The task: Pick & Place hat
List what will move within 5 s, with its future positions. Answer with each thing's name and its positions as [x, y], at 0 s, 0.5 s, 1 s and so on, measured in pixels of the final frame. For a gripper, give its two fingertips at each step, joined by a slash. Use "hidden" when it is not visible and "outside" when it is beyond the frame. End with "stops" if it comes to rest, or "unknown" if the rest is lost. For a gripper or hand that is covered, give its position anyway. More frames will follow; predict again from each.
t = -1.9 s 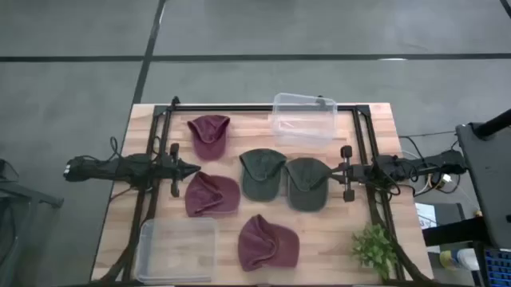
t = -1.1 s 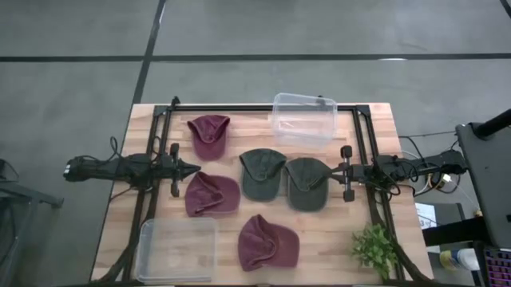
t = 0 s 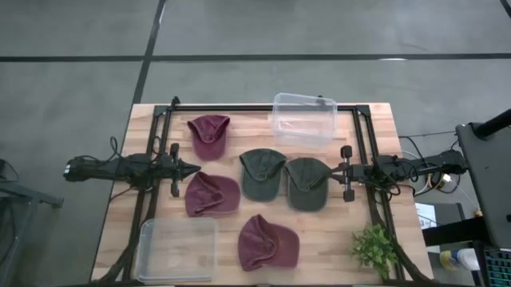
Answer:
dark green cap: [307, 183] [307, 183] [307, 183] [307, 183] [307, 183] [307, 183] [306, 178] [304, 172] [302, 160] [300, 125] [299, 102]
robot's right gripper: [322, 174]/[322, 174] [323, 169]/[323, 169] [324, 175]/[323, 174] [321, 191]/[322, 187] [326, 193]/[332, 189] [323, 195]/[328, 191] [324, 189]/[324, 189] [330, 181]/[330, 181] [328, 157]/[328, 156] [333, 116]/[333, 116] [326, 99]/[326, 99]

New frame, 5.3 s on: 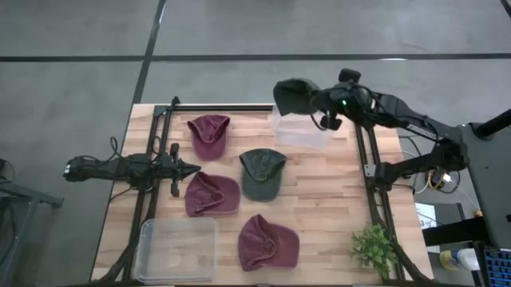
dark green cap: [296, 97] [302, 107] [308, 117] [311, 127] [310, 133] stops
clear plastic bin: [303, 121] [307, 123] [311, 124] [314, 129] [315, 134] stops
robot's right gripper: [324, 93]/[324, 92] [315, 104]/[315, 104] [317, 107]/[317, 107] [325, 116]/[324, 116] [321, 123]/[321, 121] [325, 124]/[326, 114] [313, 155]/[314, 148] [303, 179]/[304, 171] [298, 207]/[298, 199] [300, 221]/[299, 214] [290, 232]/[289, 222]

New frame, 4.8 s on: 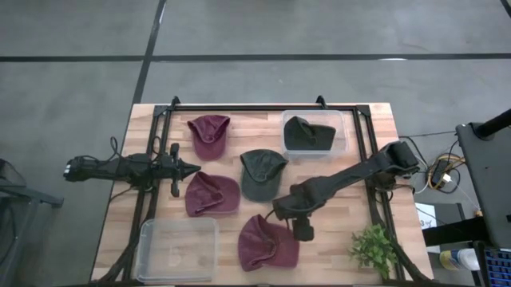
maroon cap: [267, 244] [267, 244] [267, 244] [267, 244] [267, 244] [267, 244] [268, 245] [268, 244] [265, 230] [254, 199] [243, 167]
robot's right gripper: [296, 226]/[296, 216] [285, 235]/[283, 224] [286, 236]/[284, 224] [287, 233]/[287, 222] [287, 235]/[287, 225] [286, 238]/[286, 228] [286, 235]/[286, 231] [285, 230]/[285, 230] [284, 214]/[284, 213] [278, 185]/[278, 185] [271, 157]/[271, 157]

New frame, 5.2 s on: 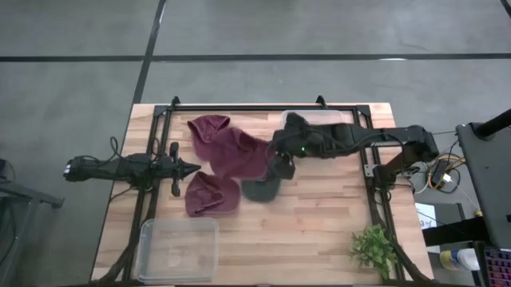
maroon cap: [240, 154] [237, 132] [243, 148] [254, 170] [261, 184] [262, 189] [260, 188] [259, 187] [255, 186] [252, 185] [248, 184]
robot's left gripper: [201, 169]/[201, 169] [199, 162]/[199, 162] [189, 150]/[188, 153] [202, 139]/[204, 148] [234, 144]/[236, 154] [253, 145]/[256, 155] [261, 153]/[263, 162] [263, 153]/[265, 163] [264, 158]/[266, 167] [264, 160]/[264, 162] [253, 161]/[253, 162]
robot's right gripper: [269, 143]/[269, 143] [267, 124]/[267, 124] [270, 136]/[270, 135] [279, 154]/[279, 154] [280, 163]/[280, 163] [280, 168]/[280, 168] [278, 167]/[278, 167] [278, 167]/[278, 167] [276, 166]/[276, 166] [275, 166]/[275, 165] [277, 171]/[277, 163]

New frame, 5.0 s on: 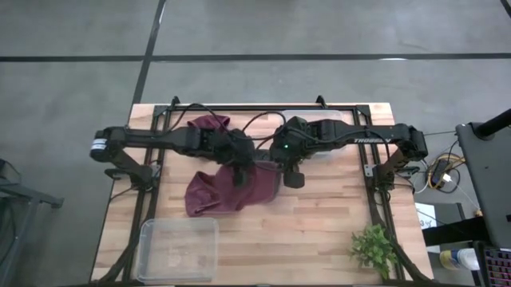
maroon cap: [248, 184] [213, 190] [178, 218] [175, 242] [173, 248] [179, 249] [185, 249] stops
robot's left gripper: [253, 161]/[253, 162] [223, 166]/[223, 166] [194, 191]/[194, 192] [188, 216]/[188, 216] [189, 221]/[189, 221] [195, 222]/[197, 226] [193, 213]/[196, 220] [202, 178]/[205, 186] [210, 165]/[213, 172] [215, 161]/[216, 168] [220, 166]/[221, 173]

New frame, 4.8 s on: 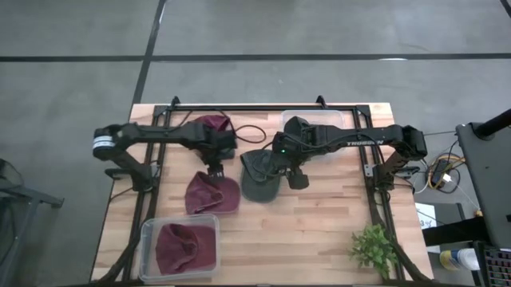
maroon cap: [212, 195] [212, 195] [212, 195] [214, 192] [212, 185] [209, 178] [217, 184] [218, 193] [220, 200] [214, 209] [200, 227]
robot's left gripper: [219, 164]/[220, 171] [221, 169]/[222, 176] [221, 174]/[221, 180] [221, 176]/[221, 177] [209, 163]/[209, 163] [212, 154]/[212, 154] [217, 161]/[217, 162] [217, 169]/[217, 169] [220, 178]/[220, 178] [218, 181]/[218, 181] [204, 204]/[204, 204]

